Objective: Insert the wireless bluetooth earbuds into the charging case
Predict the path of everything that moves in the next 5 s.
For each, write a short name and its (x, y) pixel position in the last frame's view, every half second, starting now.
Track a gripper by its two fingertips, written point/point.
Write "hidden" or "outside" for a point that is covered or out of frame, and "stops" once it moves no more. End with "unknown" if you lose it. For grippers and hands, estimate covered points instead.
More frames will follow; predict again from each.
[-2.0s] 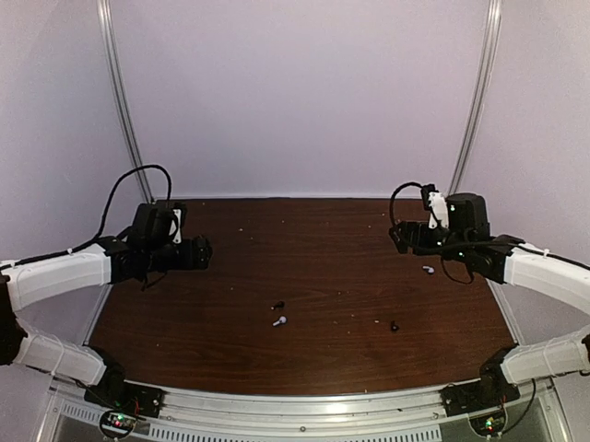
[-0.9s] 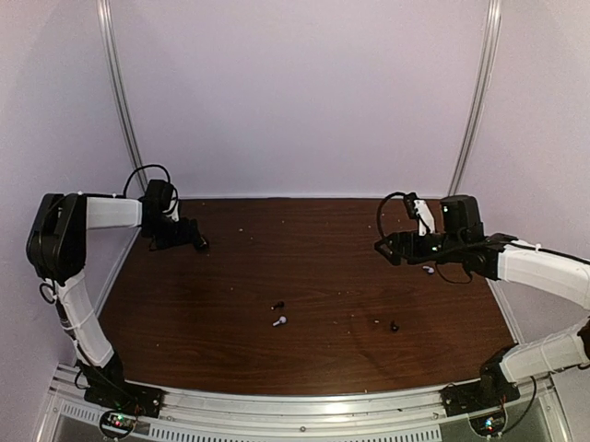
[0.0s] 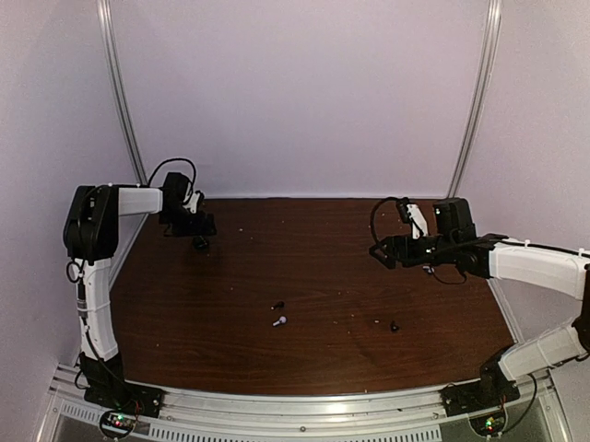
black charging case: (201, 243) hidden hidden hidden hidden hidden (230, 254) (259, 263) (297, 262) (330, 262) (338, 262)
robot's left gripper: (193, 234)/(216, 233) (201, 249)/(220, 248) (199, 248)/(220, 248) (204, 244)/(224, 248) (206, 246)/(223, 251) (211, 248)/(223, 254) (219, 251)/(230, 257) (249, 268)/(259, 277) (292, 257)/(301, 271) (319, 257)/(328, 273) (328, 258)/(337, 275)
robot's right gripper: (371, 251)/(395, 247) (371, 250)/(395, 246) (371, 247)/(395, 244) (371, 247)/(395, 244) (370, 248)/(394, 244) (370, 248)/(393, 245) (370, 247)/(393, 245) (369, 250)/(391, 252) (363, 258)/(379, 264) (345, 270)/(355, 274) (339, 266)/(346, 269)

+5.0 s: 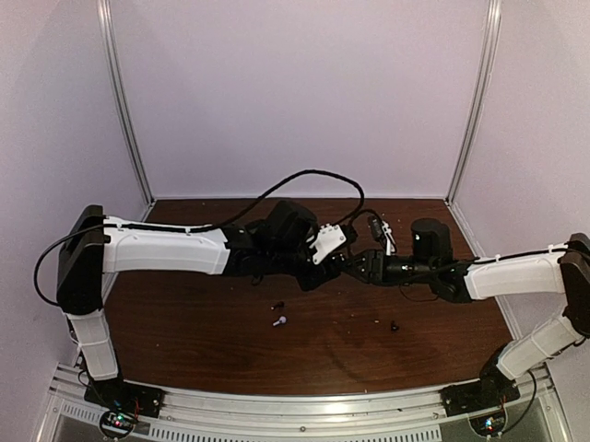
black charging case: (337, 262) (340, 261) (341, 257) (343, 250) (345, 247) (344, 249) (343, 253) (344, 258) (345, 262) stops
robot's left gripper: (328, 258)/(337, 275) (330, 257)/(339, 274) (330, 256)/(339, 273) (311, 234)/(327, 261) (324, 250)/(331, 269) (321, 238)/(334, 268) (329, 241)/(339, 270) (332, 248)/(339, 271) (335, 250)/(339, 274) (337, 253)/(342, 278) (337, 250)/(342, 279)
robot's right gripper: (339, 266)/(346, 269) (337, 264)/(343, 266) (337, 263)/(340, 264) (342, 255)/(345, 255) (352, 247)/(352, 245) (347, 253)/(348, 251) (341, 258)/(342, 257) (341, 263)/(342, 261) (343, 269)/(345, 267) (340, 272)/(341, 270) (340, 272)/(341, 270)

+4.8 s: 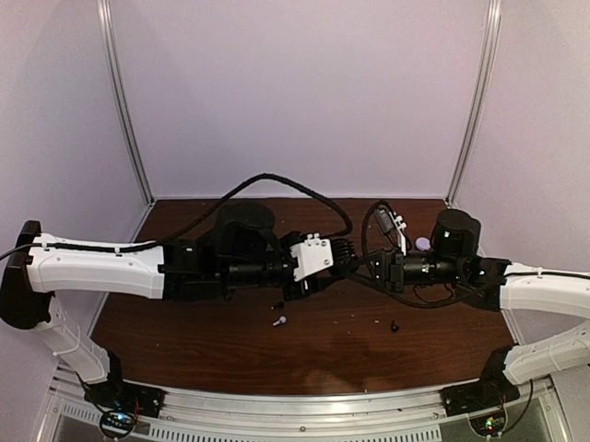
black charging case: (345, 265) (347, 264) (346, 270) (346, 275) (346, 276) (345, 277) (344, 282) (342, 287) (343, 283) stops
robot's left gripper: (338, 252)/(342, 277) (320, 247)/(328, 283) (326, 241)/(333, 272) (334, 249)/(340, 273) (321, 237)/(328, 261) (336, 253)/(338, 276) (337, 257)/(340, 274) (328, 236)/(332, 256) (339, 266)/(339, 284) (340, 267)/(340, 286) (340, 271)/(340, 281)
robot's right gripper: (340, 272)/(341, 270) (344, 273)/(345, 271) (347, 278)/(348, 273) (345, 287)/(345, 281) (346, 289)/(347, 282) (344, 289)/(345, 282) (344, 288)/(345, 281) (344, 298)/(344, 291) (343, 289)/(344, 282) stops

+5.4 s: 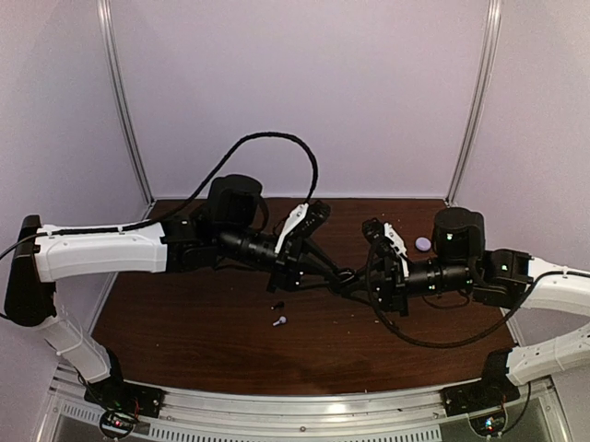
black charging case: (344, 281) (343, 284) (343, 286) (344, 285) (354, 271) (366, 254) (379, 237) (398, 227) (421, 220) stops
robot's left gripper: (338, 273)/(337, 282) (339, 275)/(336, 287) (337, 260)/(335, 281) (338, 264)/(337, 289) (338, 264)/(339, 281) (328, 246)/(332, 262) (303, 223)/(311, 241) (353, 286)/(355, 308) (386, 313)/(385, 333) (394, 321)/(393, 339) (394, 322)/(394, 331)
robot's right gripper: (342, 292)/(344, 284) (344, 297)/(344, 288) (344, 297)/(345, 289) (342, 296)/(344, 288) (343, 296)/(344, 288) (343, 301)/(344, 292) (364, 266)/(366, 260) (403, 231)/(406, 229) (418, 227)/(421, 226) stops

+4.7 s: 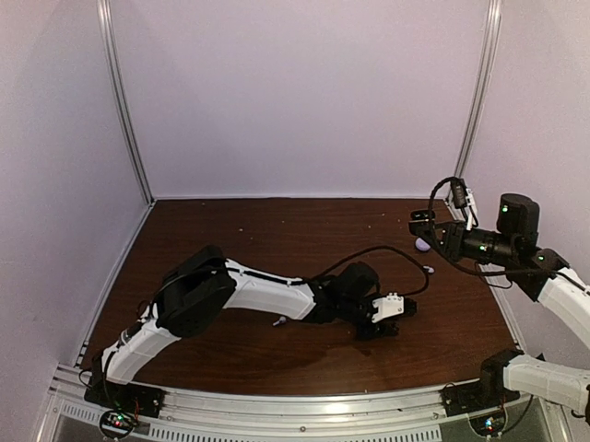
black earbud: (395, 328) (390, 323) hidden hidden (324, 337) (324, 337) (324, 337) (324, 337) (324, 337) (326, 335) (323, 324)
robot's left gripper: (395, 321)/(395, 335) (386, 322)/(386, 329) (368, 324)/(368, 329) (343, 324)/(343, 328) (321, 335)/(321, 339) (313, 331)/(314, 347) (314, 332)/(317, 349) (316, 334)/(319, 348) (320, 332)/(323, 343) (322, 331)/(324, 338) (318, 327)/(320, 332)
robot's right gripper: (418, 231)/(421, 230) (418, 231)/(422, 230) (417, 233)/(421, 232) (416, 236)/(419, 235) (413, 241)/(416, 240) stops

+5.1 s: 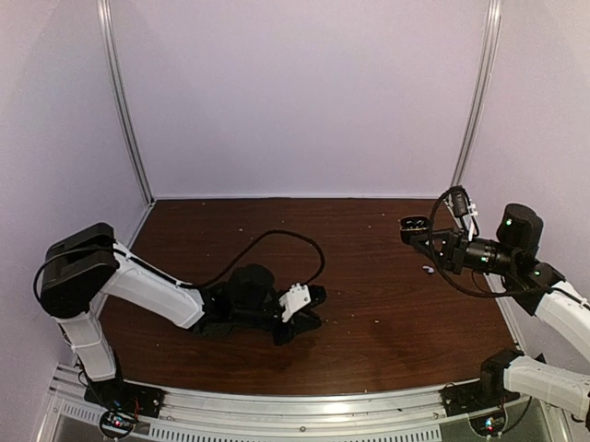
black charging case: (414, 229) (381, 248) (354, 276) (343, 291) (337, 298) (332, 305) (330, 309) (328, 311) stops
black earbud: (323, 321) (303, 285) (299, 293) hidden hidden hidden hidden hidden hidden hidden hidden
robot's left gripper: (317, 320)/(319, 325) (293, 279)/(295, 286) (290, 290)/(290, 298) (303, 298)/(303, 306) (309, 303)/(308, 311) (308, 304)/(307, 312) (309, 310)/(307, 317) (311, 312)/(309, 319) (311, 316)/(308, 323) (313, 315)/(310, 324) (314, 311)/(309, 326)
robot's right gripper: (411, 240)/(412, 238) (377, 263)/(378, 257) (353, 295)/(353, 285) (344, 309)/(343, 299) (337, 314)/(336, 303) (335, 324)/(334, 313) (333, 324)/(332, 314) (332, 327)/(331, 317) (331, 330)/(330, 320) stops

